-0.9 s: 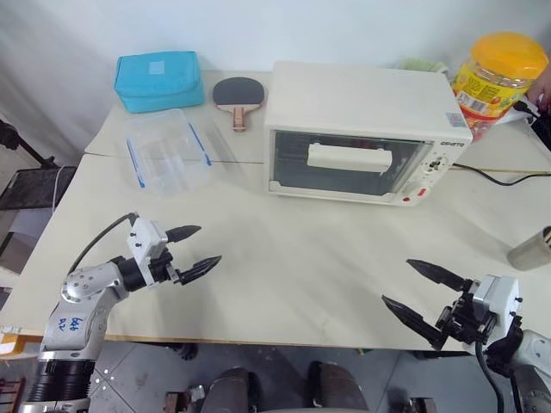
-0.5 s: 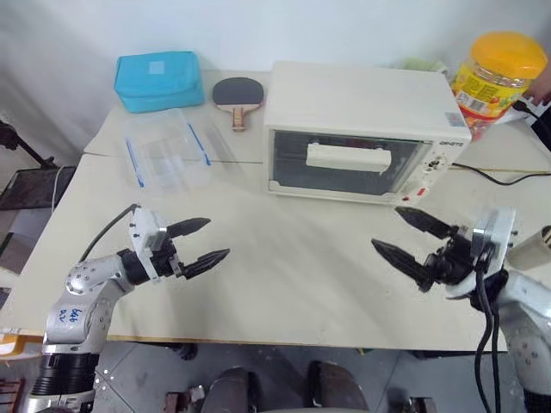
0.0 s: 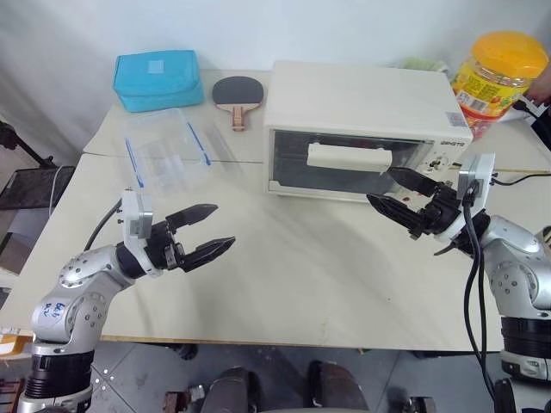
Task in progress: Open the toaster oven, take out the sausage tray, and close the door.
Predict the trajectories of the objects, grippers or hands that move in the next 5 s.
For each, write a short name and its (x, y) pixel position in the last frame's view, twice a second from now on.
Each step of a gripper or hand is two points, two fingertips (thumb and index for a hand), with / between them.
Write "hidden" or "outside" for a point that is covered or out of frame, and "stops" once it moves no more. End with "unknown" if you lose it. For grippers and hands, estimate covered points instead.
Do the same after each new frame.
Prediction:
glass oven door with white handle: (344, 166) (346, 181) (348, 195) (346, 213) (336, 225) (336, 225) (332, 227) (328, 229) (326, 229) (328, 227) (330, 225)
metal baking tray: (343, 150) (345, 148) (347, 146) (353, 145) (345, 145) (345, 145) (340, 145) (335, 145) (332, 147) (336, 162) (331, 204)
red sausage: hidden hidden hidden (371, 145) (362, 144) (362, 144) (356, 143) (351, 143) (350, 146) (358, 162) (357, 206)
red sausage: hidden hidden hidden (381, 143) (370, 142) (370, 142) (365, 142) (360, 141) (358, 144) (368, 160) (369, 205)
black power cord: (529, 176) (531, 178) (533, 180) (536, 188) (532, 181) (532, 181) (529, 174) (527, 167) (526, 163) (530, 167) (532, 169)
left gripper: (218, 206)/(235, 238) (246, 192)/(257, 214) (275, 178)/(279, 189) (300, 182)/(301, 186) (304, 214)/(305, 218) (281, 225)/(283, 230) (275, 200)/(287, 214) (270, 176)/(291, 197) (274, 151)/(299, 179) (278, 147)/(302, 174) (269, 152)/(291, 174)
right gripper: (387, 169)/(366, 195) (381, 189)/(360, 219) (375, 209)/(355, 242) (387, 229)/(365, 265) (469, 251)/(425, 279) (385, 176)/(345, 213) (357, 163)/(332, 190) (329, 151)/(318, 166) (313, 147)/(311, 156) (317, 167)/(317, 176) (313, 210)/(314, 220)
human hand: (537, 104)/(527, 98) (541, 107)/(530, 100) (544, 110)/(534, 102) (549, 112)/(543, 105) (542, 108)/(531, 101) (542, 108)/(532, 102) (535, 107)/(525, 100) (528, 105)/(519, 99) (524, 103)/(516, 100) outside outside

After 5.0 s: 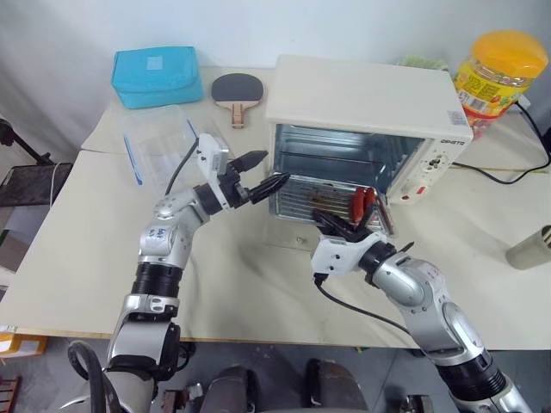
glass oven door with white handle: (330, 225) (334, 225) (334, 225) (334, 225) (332, 226) (328, 227) (327, 227) (333, 208) (346, 183) (357, 168) (360, 168)
metal baking tray: (331, 204) (332, 200) (323, 197) (316, 188) (289, 198) (238, 234) (209, 235) (181, 228) (206, 233) (257, 244) (316, 263)
red sausage: (357, 206) (364, 198) (353, 185) (348, 181) (324, 189) (276, 217) (227, 230) (191, 225) (216, 228) (276, 245) (344, 273)
red sausage: (369, 205) (385, 198) (373, 182) (366, 174) (343, 182) (297, 212) (239, 218) (200, 215) (235, 219) (297, 241) (354, 278)
black power cord: (532, 169) (536, 174) (536, 174) (536, 174) (534, 174) (532, 174) (531, 174) (531, 174) (535, 180) (539, 187) (541, 189)
left gripper: (269, 152)/(291, 174) (277, 197)/(272, 205) (285, 185)/(279, 192) (281, 186)/(276, 192) (255, 200)/(251, 207) (204, 236)/(201, 245) (182, 246)/(183, 255) (162, 244)/(164, 254) (186, 243)/(185, 253) (231, 244)/(227, 252) (288, 252)/(283, 256)
right gripper: (313, 210)/(314, 220) (312, 211)/(314, 219) (303, 211)/(305, 219) (302, 206)/(301, 223) (328, 217)/(326, 231) (394, 248)/(394, 254) (396, 255)/(395, 260) (392, 225)/(392, 230) (400, 236)/(394, 257) (413, 251)/(399, 292) (426, 258)/(404, 306)

